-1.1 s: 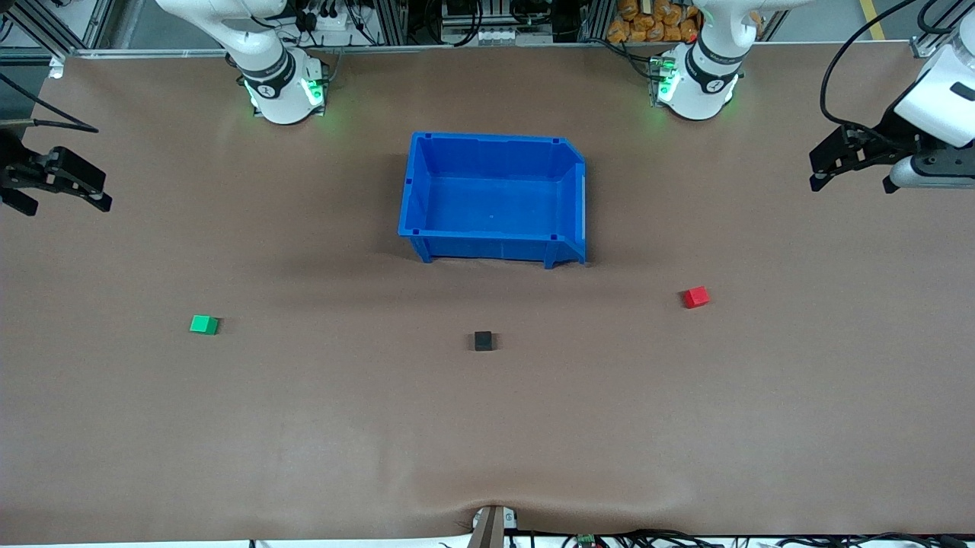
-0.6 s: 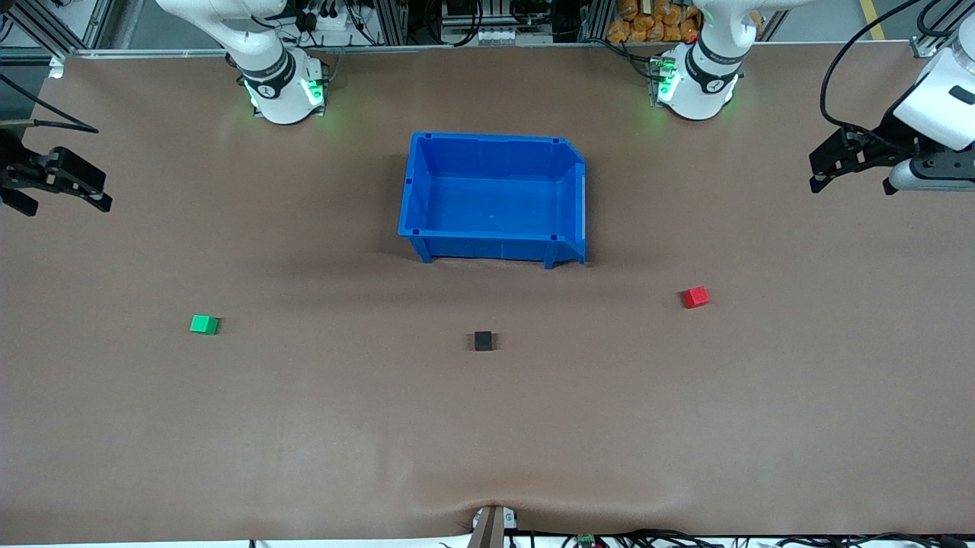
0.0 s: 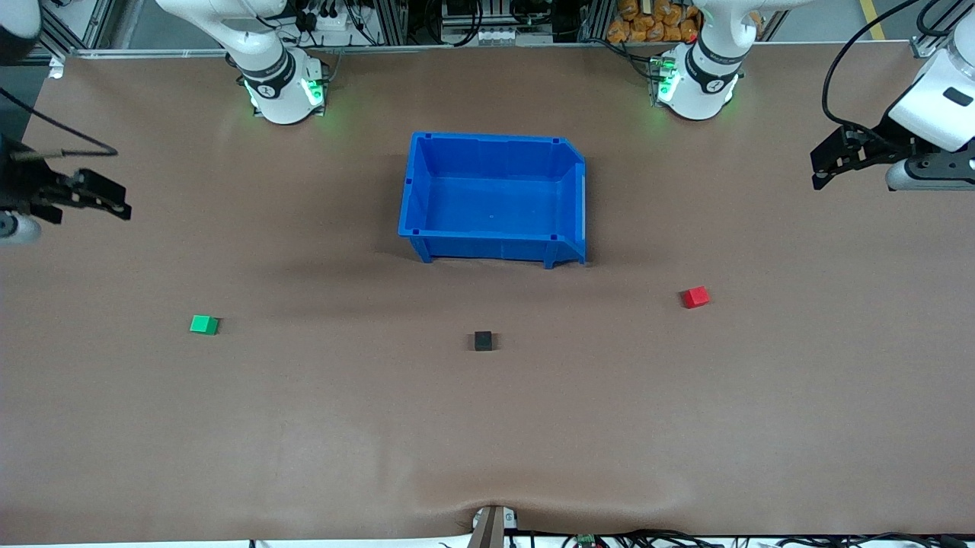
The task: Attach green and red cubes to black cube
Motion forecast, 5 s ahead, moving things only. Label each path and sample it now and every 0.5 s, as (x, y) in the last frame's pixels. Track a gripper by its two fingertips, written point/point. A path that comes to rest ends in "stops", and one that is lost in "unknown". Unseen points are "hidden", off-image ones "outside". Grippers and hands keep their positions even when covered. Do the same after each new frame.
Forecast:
green cube: (204, 324) (204, 324) (204, 324) (204, 324) (204, 324) (204, 324) (204, 324) (204, 324) (228, 327) (277, 322) (350, 330)
red cube: (695, 297) (695, 297) (695, 297) (695, 297) (695, 297) (695, 297) (695, 297) (695, 297) (695, 297) (693, 297) (653, 315)
robot's left gripper: (821, 188)/(891, 188) (819, 188)/(889, 187) (816, 193)/(884, 193) (795, 231)/(858, 228) (753, 280)/(804, 276) (721, 299)/(761, 286) (696, 309)/(731, 294) (683, 305)/(715, 291) (687, 308)/(714, 295) (692, 309)/(708, 301) (680, 316)/(691, 305)
robot's right gripper: (64, 219)/(127, 214) (90, 266)/(148, 263) (111, 270)/(159, 271) (149, 303)/(193, 303) (172, 314)/(211, 319) (179, 325)/(216, 333) (198, 323)/(215, 327) (198, 326)/(213, 329) (218, 325)/(231, 332) (272, 316)/(284, 328) (356, 317)/(364, 334)

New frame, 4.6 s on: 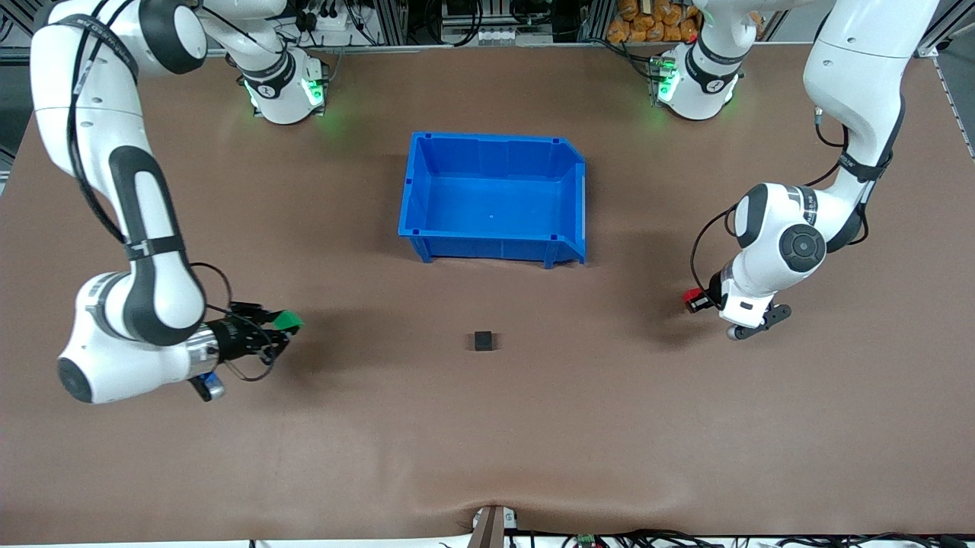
green cube: (286, 321) (364, 332) (433, 342) (451, 342) (463, 339) (467, 338) stops
red cube: (693, 297) (644, 319) (591, 342) (545, 345) (509, 339) (508, 339) stops
robot's left gripper: (693, 309)/(708, 301) (671, 320)/(682, 309) (597, 355)/(602, 339) (537, 357)/(539, 340) (516, 349)/(516, 333) (514, 349)/(514, 333) (514, 349)/(514, 332) (508, 346)/(508, 329) (507, 346)/(508, 319) (523, 348)/(542, 310) (659, 337)/(697, 303)
robot's right gripper: (284, 315)/(295, 328) (371, 320)/(378, 337) (439, 334)/(441, 352) (452, 336)/(451, 355) (467, 332)/(467, 349) (466, 330)/(466, 347) (477, 329)/(477, 346) (467, 326)/(468, 357) (457, 323)/(458, 363) (409, 339)/(416, 381) (329, 337)/(359, 370)

